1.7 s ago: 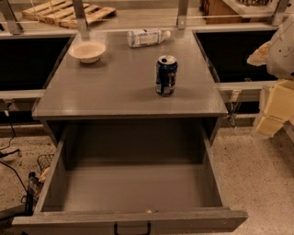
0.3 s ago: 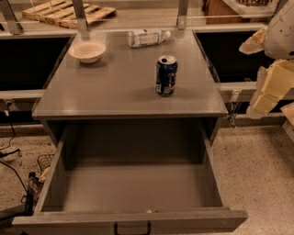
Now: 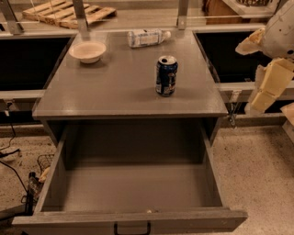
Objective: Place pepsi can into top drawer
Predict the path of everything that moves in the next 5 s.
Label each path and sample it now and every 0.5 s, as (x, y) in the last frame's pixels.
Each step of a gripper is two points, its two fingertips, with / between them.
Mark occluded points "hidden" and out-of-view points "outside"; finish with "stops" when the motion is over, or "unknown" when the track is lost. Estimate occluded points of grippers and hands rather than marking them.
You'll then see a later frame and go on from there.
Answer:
robot gripper with yellow fingers: (249, 112)/(237, 50) (228, 105)/(217, 51) (218, 98)/(208, 49) (212, 90)/(203, 45) (204, 85)/(196, 43) (200, 83)/(192, 43) (197, 84)/(191, 46) (193, 84)/(188, 50) (185, 82)/(181, 50) (178, 81)/(174, 50) (175, 84)/(170, 53)

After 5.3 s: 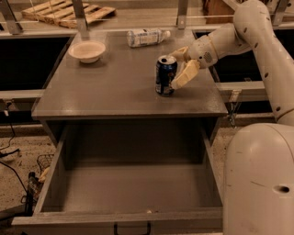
blue pepsi can: (166, 76) (166, 76) (166, 76) (166, 76) (165, 76) (165, 76) (165, 75) (165, 70) (169, 70) (174, 69) (178, 75)
robot gripper with yellow fingers: (173, 86)/(167, 57) (173, 88)/(167, 58) (172, 89)/(167, 59) (167, 85)/(167, 62) (163, 81)/(166, 65) (162, 80)/(166, 65) (162, 80)/(166, 65) (161, 76)/(166, 59) (166, 77)/(171, 57) (170, 77)/(175, 55) (175, 84)/(179, 60)

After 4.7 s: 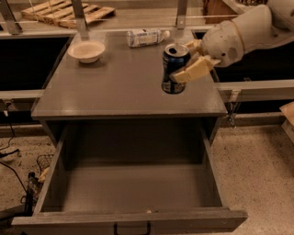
blue pepsi can: (175, 68) (179, 78) (183, 87) (182, 97) (180, 107) (180, 115) (182, 127) (183, 136) (181, 141) (179, 146) (178, 150)
robot gripper with yellow fingers: (171, 78)/(177, 54) (176, 87)/(181, 63) (181, 96)/(185, 72) (179, 106)/(183, 82) (177, 117)/(181, 92) (177, 125)/(181, 100) (180, 136)/(182, 112) (181, 145)/(183, 120) (179, 150)/(181, 126) (177, 155)/(179, 131) (176, 159)/(178, 136)

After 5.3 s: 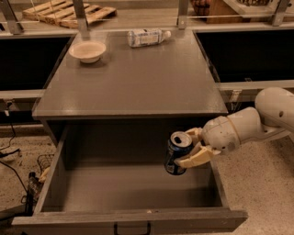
blue pepsi can: (178, 153) (177, 154) (176, 154) (174, 157) (172, 159) (170, 162) (169, 164) (165, 168) (163, 171) (161, 172) (158, 176)
robot gripper with yellow fingers: (175, 162)/(177, 139) (174, 163)/(176, 139) (173, 163)/(175, 140) (170, 166)/(173, 143) (169, 168)/(171, 146) (167, 171)/(170, 149) (166, 173)/(168, 151) (162, 177)/(164, 155) (159, 180)/(161, 159) (158, 182)/(160, 161) (154, 185)/(157, 164)

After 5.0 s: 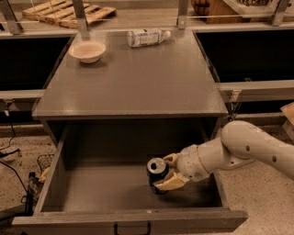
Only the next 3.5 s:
blue pepsi can: (158, 176) (157, 179) (156, 180) (156, 181) (157, 181) (157, 182) (157, 185) (158, 189)
robot gripper with yellow fingers: (154, 185)/(157, 164) (153, 187)/(156, 167) (152, 188)/(155, 168) (152, 189)/(155, 169) (152, 190)/(155, 169) (152, 190)/(155, 170) (153, 197)/(155, 170) (161, 210)/(158, 157)

